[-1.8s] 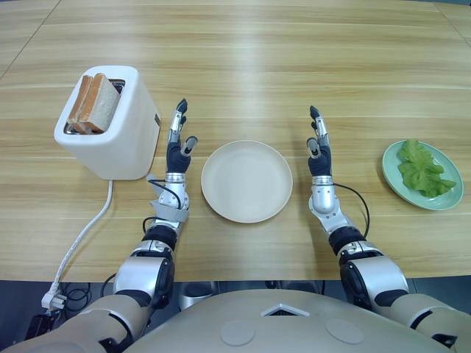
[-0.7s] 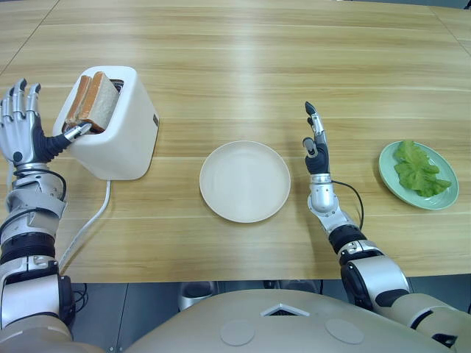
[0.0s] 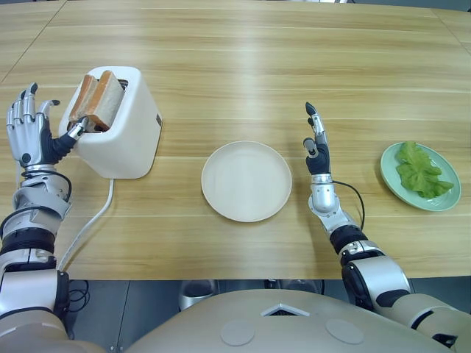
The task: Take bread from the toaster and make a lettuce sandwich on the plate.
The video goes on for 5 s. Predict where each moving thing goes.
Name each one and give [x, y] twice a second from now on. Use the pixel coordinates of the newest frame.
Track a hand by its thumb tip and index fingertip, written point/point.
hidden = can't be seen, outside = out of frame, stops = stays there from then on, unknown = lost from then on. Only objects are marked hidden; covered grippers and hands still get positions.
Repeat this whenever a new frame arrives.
white bread slice: [90, 105] [93, 98] [78, 76] [90, 72] [169, 125] [249, 177] [252, 185] [252, 188] stops
green lettuce leaf: [422, 172] [425, 174] [425, 174] [425, 174] [425, 173] [425, 173] [428, 172] [429, 172] [370, 156] [276, 159] [252, 171]
left five-fingered robot hand: [88, 119]/[59, 102] [84, 101]/[74, 94] [57, 67]/[44, 59] [55, 56]/[41, 52] [146, 107]/[136, 101] [237, 157]/[232, 150] [237, 182]/[229, 146] [224, 181]/[209, 134] [197, 171]/[167, 112] [145, 146]/[88, 87] [118, 124]/[64, 83]
right five-fingered robot hand: [307, 140]/[306, 102] [308, 140]/[307, 102] [310, 139]/[311, 101] [334, 141]/[337, 111] [390, 153]/[395, 137] [446, 164]/[453, 163] [407, 170]/[439, 160] [415, 176]/[438, 165] [368, 164]/[374, 151] [280, 170]/[276, 154] [256, 199]/[252, 164]

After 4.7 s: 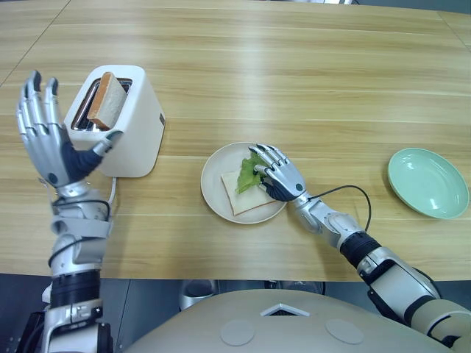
white bread slice: [249, 189] [249, 189] [249, 189] [249, 189] [249, 189] [249, 189] [249, 190] [245, 194] [241, 197] [243, 195] [244, 171]
white bread slice: [108, 104] [108, 104] [110, 103] [92, 67] [183, 76] [247, 146] [251, 183] [244, 186] [241, 191] [243, 189] [244, 167]
green lettuce leaf: [253, 171] [252, 171] [252, 171] [252, 171] [252, 171] [252, 171] [251, 171] [246, 175] [244, 175] [246, 173] [247, 153]
round beige plate: [247, 183] [247, 183] [245, 183] [245, 183] [245, 183] [246, 183] [246, 184] [242, 188] [240, 190] [242, 188] [243, 166]
left five-fingered robot hand: [121, 132]/[54, 79] [116, 118]/[70, 85] [111, 113]/[87, 96] [81, 73]/[61, 63] [160, 81]/[144, 66] [231, 142]/[224, 130] [237, 172]/[229, 164] [223, 168]/[208, 148] [189, 166]/[153, 109] [221, 237]/[224, 224] [234, 227]/[239, 213]
right five-fingered robot hand: [260, 184]/[255, 168] [254, 209]/[251, 162] [265, 203]/[269, 143] [271, 196]/[279, 131] [275, 191]/[288, 126] [268, 217]/[267, 150] [257, 242]/[244, 184] [253, 242]/[240, 195] [256, 239]/[244, 200] [277, 233]/[270, 218] [271, 227]/[266, 215]

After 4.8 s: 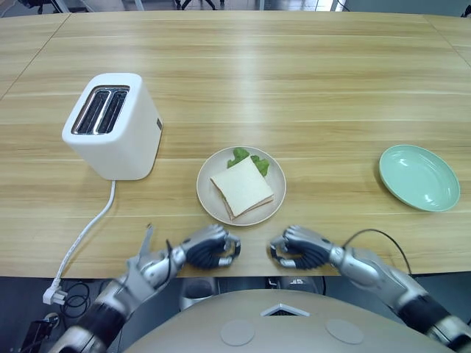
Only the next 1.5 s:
white bread slice: [242, 193] [247, 140] [249, 126] [248, 125]
white bread slice: [242, 187] [247, 136] [249, 122] [248, 121]
green lettuce leaf: [245, 171] [251, 126] [253, 113] [252, 112]
round beige plate: [241, 186] [247, 135] [249, 122] [248, 121]
left five-fingered robot hand: [232, 259]/[238, 245] [238, 179]/[239, 166] [244, 154]/[243, 143] [176, 110]/[181, 40]
right five-fingered robot hand: [279, 260]/[272, 248] [258, 178]/[257, 167] [258, 158]/[258, 151] [350, 115]/[352, 49]

